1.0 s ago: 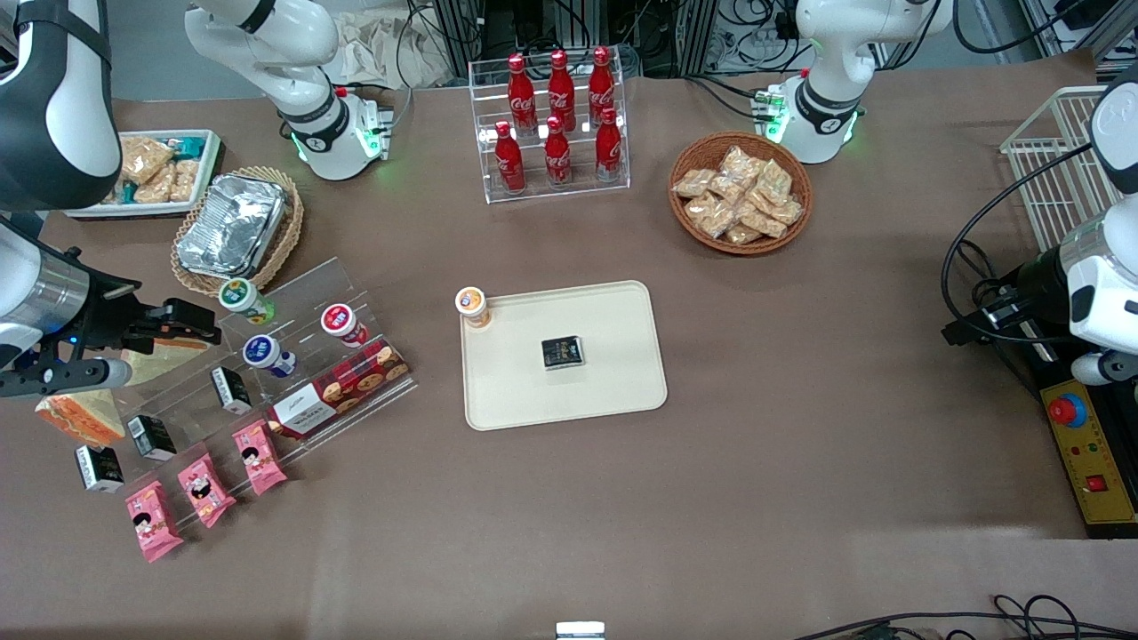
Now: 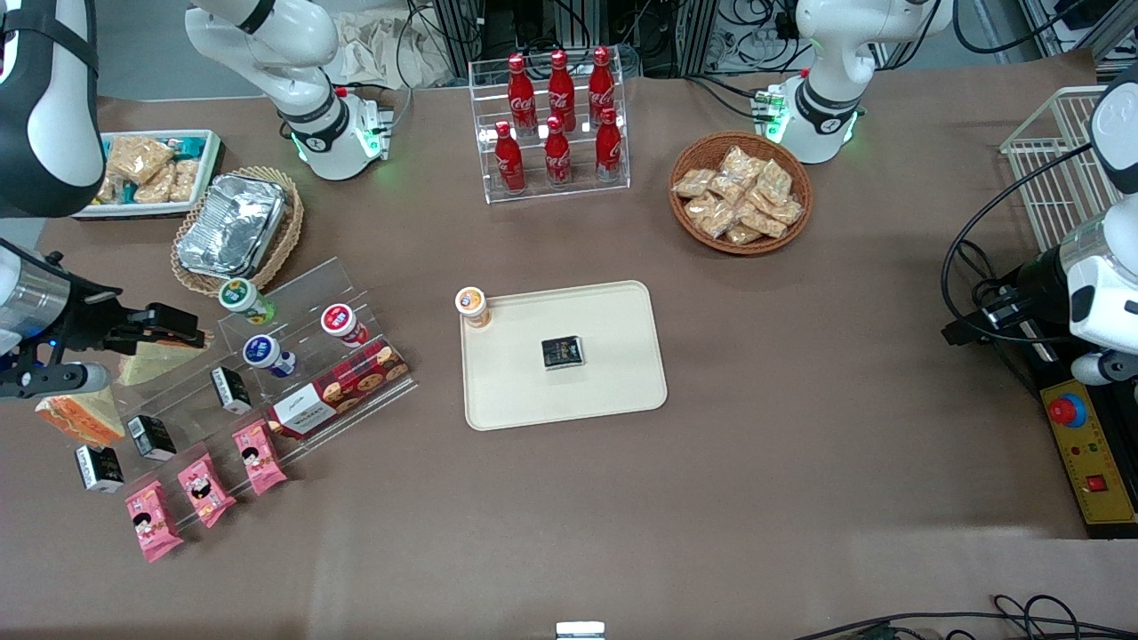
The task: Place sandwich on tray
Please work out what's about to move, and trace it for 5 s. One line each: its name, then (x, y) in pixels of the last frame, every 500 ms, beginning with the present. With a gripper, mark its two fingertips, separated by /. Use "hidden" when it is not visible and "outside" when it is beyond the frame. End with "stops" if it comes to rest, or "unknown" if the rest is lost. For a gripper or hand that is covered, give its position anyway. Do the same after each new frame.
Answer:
triangular wrapped sandwich: (82, 407) (82, 407) (82, 407) (82, 407) (82, 407) (82, 407) (82, 407) (84, 404) (76, 405) (242, 393) (466, 370)
left gripper: (206, 341)/(199, 329) (135, 340)/(130, 327) (91, 357)/(84, 343) (75, 378)/(68, 362) (78, 388)/(76, 370) (83, 397)/(89, 376) (89, 405)/(101, 382) (76, 411)/(87, 389) (61, 406)/(75, 382) (222, 398)/(228, 371) (471, 380)/(475, 357)

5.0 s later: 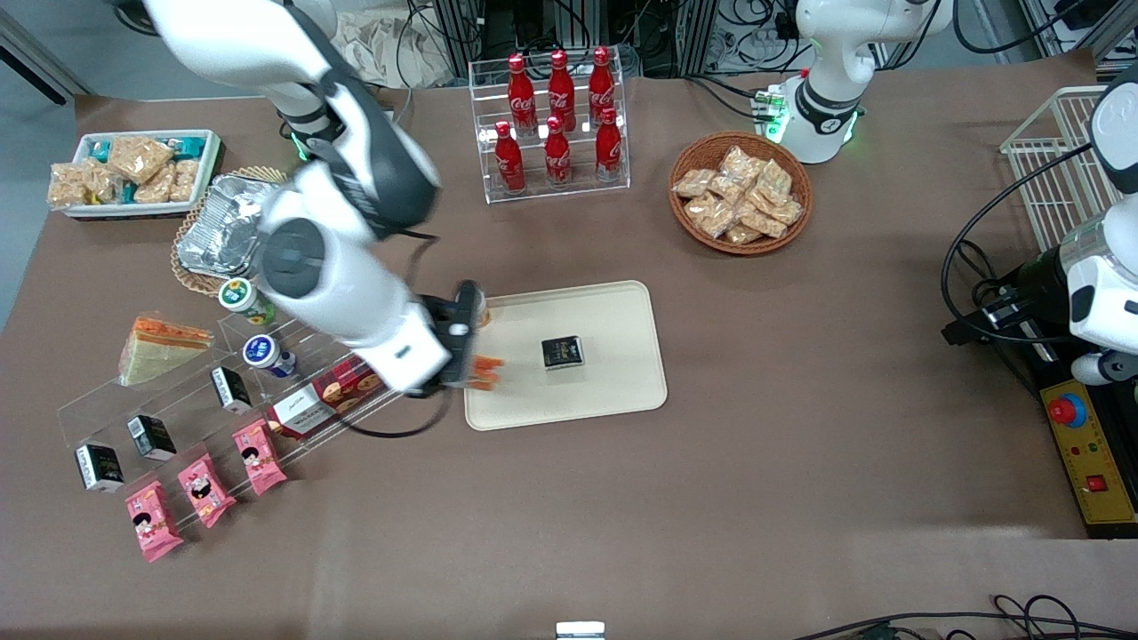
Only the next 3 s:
triangular wrapped sandwich: (466, 370) (549, 380) (560, 386) stops
left gripper: (471, 380)/(475, 357) (560, 391)/(564, 370) (567, 398)/(571, 375) (567, 407)/(571, 373) (522, 407)/(527, 375) (381, 375)/(386, 346) (276, 344)/(275, 322)

